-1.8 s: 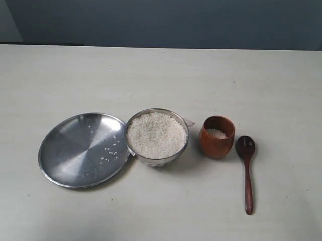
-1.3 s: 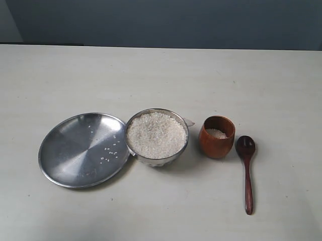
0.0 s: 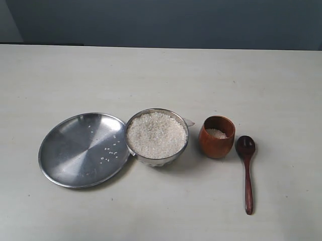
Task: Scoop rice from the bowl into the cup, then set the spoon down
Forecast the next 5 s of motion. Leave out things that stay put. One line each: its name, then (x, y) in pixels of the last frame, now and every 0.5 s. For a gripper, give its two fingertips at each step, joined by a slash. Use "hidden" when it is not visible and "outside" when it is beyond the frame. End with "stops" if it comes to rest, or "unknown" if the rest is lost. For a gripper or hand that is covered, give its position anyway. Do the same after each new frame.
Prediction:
dark red wooden spoon: (247, 173) (247, 173) (247, 173) (247, 173) (247, 173) (247, 173) (253, 172) (263, 172) stops
robot's right gripper: outside outside outside (279, 162)/(279, 162) (264, 168)/(276, 168) (237, 184)/(255, 183) (239, 194)/(257, 193) (266, 189)/(284, 184) (272, 191)/(290, 187) (278, 188)/(296, 182) (276, 194)/(294, 187)

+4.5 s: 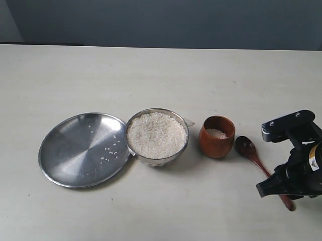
dark red wooden spoon: (265, 172) (265, 172) (265, 172) (265, 172) (263, 172) (239, 147) (214, 122) (195, 102) hidden hidden (182, 137)
robot's right gripper: (278, 188)/(296, 182) (276, 194)/(294, 187) (270, 196)/(287, 188) (274, 201)/(290, 193) (273, 201)/(281, 197) (296, 149)/(305, 145) (262, 116)/(269, 109) (211, 118)/(213, 108) (204, 127)/(205, 118) (203, 141)/(205, 132) (202, 152)/(204, 142)

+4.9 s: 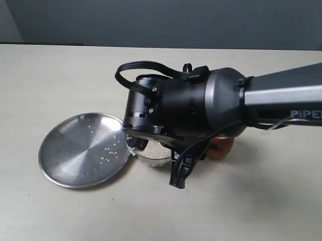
dark red wooden spoon: (182, 137) (181, 141) (180, 139) (177, 133) (206, 109) (248, 126) (261, 126) (267, 127) (263, 128) (258, 129) (249, 131)
robot's right gripper: (202, 151)/(204, 141) (200, 157)/(204, 148) (199, 155)/(203, 146) (191, 154)/(197, 146) (218, 131)/(226, 125) (261, 150)/(269, 143) (281, 149)/(288, 142) (289, 150)/(295, 142) (288, 148)/(292, 138) (289, 144)/(293, 134) (285, 136)/(288, 126)

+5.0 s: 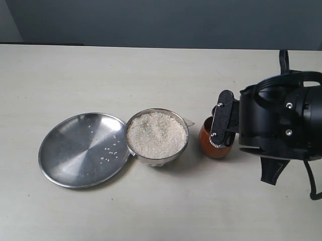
dark red wooden spoon: (249, 131) hidden hidden hidden hidden hidden hidden (207, 87) (100, 101) (80, 136) (83, 148)
robot's right gripper: (285, 136)/(288, 126) (280, 142)/(282, 131) (280, 141)/(282, 131) (282, 141)/(285, 131) (282, 144)/(284, 134) (284, 134)/(289, 125) (288, 126)/(300, 123) (205, 123)/(214, 121) (105, 127)/(113, 123) (85, 160)/(94, 156) (84, 167)/(100, 160)

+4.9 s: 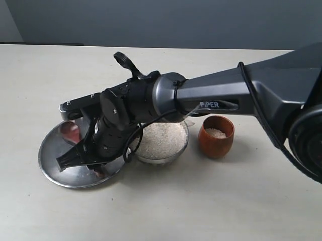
robot's right gripper: (85, 166)/(98, 160) (72, 135)/(88, 128) (157, 56)/(157, 56) outside outside outside outside outside stops

